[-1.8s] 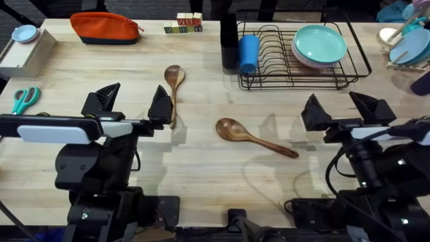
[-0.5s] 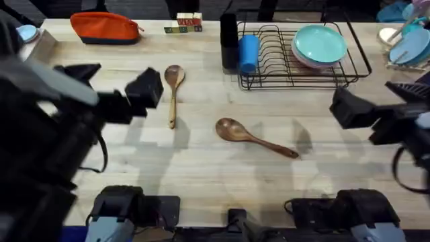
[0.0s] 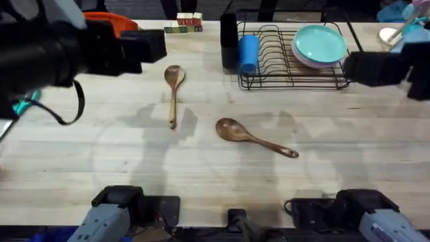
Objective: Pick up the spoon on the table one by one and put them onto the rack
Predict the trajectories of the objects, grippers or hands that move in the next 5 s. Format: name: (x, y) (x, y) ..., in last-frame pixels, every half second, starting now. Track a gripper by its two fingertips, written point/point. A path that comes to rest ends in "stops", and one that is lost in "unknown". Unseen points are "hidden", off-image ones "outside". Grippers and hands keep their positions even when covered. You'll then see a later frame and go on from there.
dark wooden spoon: (253, 138) (253, 138) (253, 138) (253, 138) (253, 138) (253, 138) (253, 138) (253, 138) (253, 138) (259, 133) (266, 127)
robot's left gripper: (108, 36)/(154, 38) (117, 38)/(160, 40) stops
robot's right gripper: (349, 58)/(396, 55) (322, 73)/(358, 61) (298, 118)/(318, 80) (297, 120)/(316, 79) (289, 124)/(304, 90) (272, 143)/(277, 108) (263, 146)/(268, 117) (252, 153)/(254, 125) (250, 154)/(254, 127) (251, 145)/(253, 136) (254, 141)/(254, 141)

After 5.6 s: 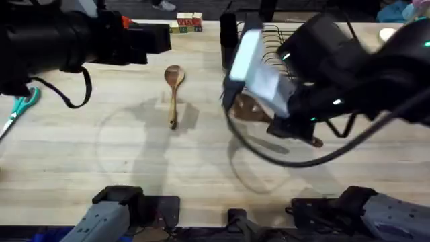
dark wooden spoon: (274, 120) (273, 60) (272, 24) hidden hidden (234, 9) (229, 14) (225, 19) (221, 23) (218, 28) (218, 28)
robot's right gripper: (270, 122)/(270, 122) (275, 50)/(275, 50) outside outside outside outside (221, 8)/(222, 7) (221, 15)/(229, 7) (217, 21)/outside (241, 18)/outside (294, 55)/(323, 22)

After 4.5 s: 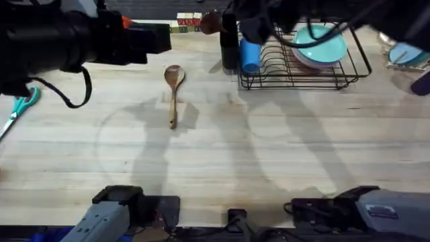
light-handled wooden spoon: (174, 94) (174, 94) (174, 94) (174, 94) (174, 94) (174, 94) (174, 94) (174, 94) (174, 94) (172, 94) (169, 81)
robot's left gripper: (116, 33)/(160, 35) (116, 33)/(160, 35) (118, 35)/(161, 37) (137, 54)/(172, 54) (152, 79)/(182, 79) (155, 85)/(184, 85) (155, 84)/(184, 83) (160, 94)/(185, 93) (162, 94)/(179, 94) (173, 92)/(173, 92) (168, 82)/(168, 82)
robot's right gripper: (241, 18)/outside (294, 55)/(323, 22) (305, 65)/(336, 32) stops

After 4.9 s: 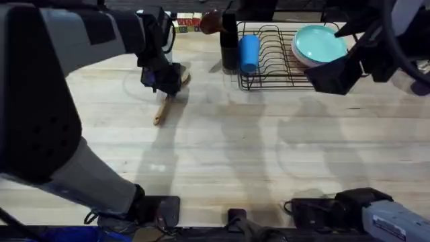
light-handled wooden spoon: (173, 92) (154, 35) (171, 14) (204, 6) (233, 9) (239, 13) (239, 16) hidden hidden hidden hidden
robot's left gripper: (171, 90)/(171, 90) (153, 31)/(154, 31) outside outside outside outside (250, 7)/(250, 7) (252, 3)/(252, 3) (247, 4)/(247, 4) (238, 18)/(238, 18) (235, 29)/(235, 29)

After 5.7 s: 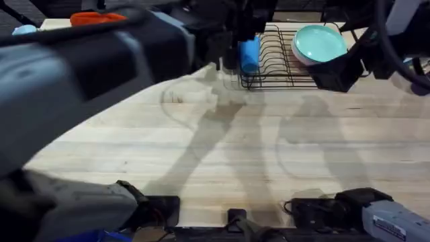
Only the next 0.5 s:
robot's left gripper: (217, 12)/(249, 15) outside/(223, 5)

